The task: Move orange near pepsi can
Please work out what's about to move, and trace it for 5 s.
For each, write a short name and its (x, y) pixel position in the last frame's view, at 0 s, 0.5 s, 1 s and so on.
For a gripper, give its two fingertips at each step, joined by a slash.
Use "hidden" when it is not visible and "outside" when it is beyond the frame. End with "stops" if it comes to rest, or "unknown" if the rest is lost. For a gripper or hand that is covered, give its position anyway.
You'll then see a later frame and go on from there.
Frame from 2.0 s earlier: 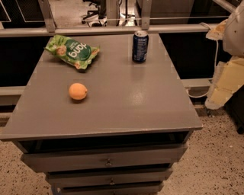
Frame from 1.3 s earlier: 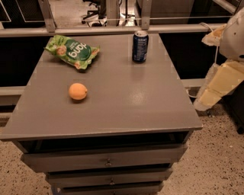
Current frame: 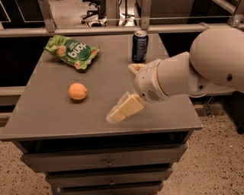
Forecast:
orange: (78, 91) (78, 91) (78, 91) (78, 91) (78, 91) (78, 91) (78, 91) (77, 92) (75, 92) (85, 87) (100, 81)
robot gripper: (109, 120)/(129, 67) (106, 121)/(128, 70) (99, 122)/(124, 71) (92, 122)/(119, 73) (84, 120)/(114, 73) (73, 119)/(106, 74) (62, 115)/(96, 74) (63, 105)/(86, 77) (65, 94)/(75, 80) (74, 90)/(84, 75) (88, 83)/(99, 69)

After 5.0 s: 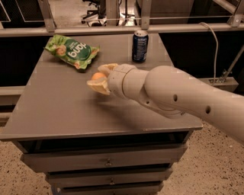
orange: (100, 81) (114, 82) (119, 81) (127, 76) (135, 70) (139, 72) (140, 75) (138, 70) (135, 65) (136, 65) (138, 64)
robot gripper: (88, 83)/(99, 69) (102, 85)/(114, 70) (107, 84)/(118, 69) (115, 77)/(128, 65) (123, 71)/(137, 60) (127, 71)/(142, 62) (129, 74)/(144, 65) (127, 68)/(141, 60) (125, 64)/(139, 56) (126, 64)/(141, 56) (127, 64)/(143, 56)

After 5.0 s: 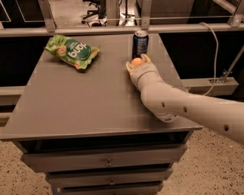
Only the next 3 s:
robot gripper: (127, 64)/(143, 56) (123, 68)/(152, 55) (118, 70)/(161, 53) (116, 73)/(162, 57) (117, 74)/(168, 59) (119, 76)/(173, 60) (119, 78)/(175, 62)

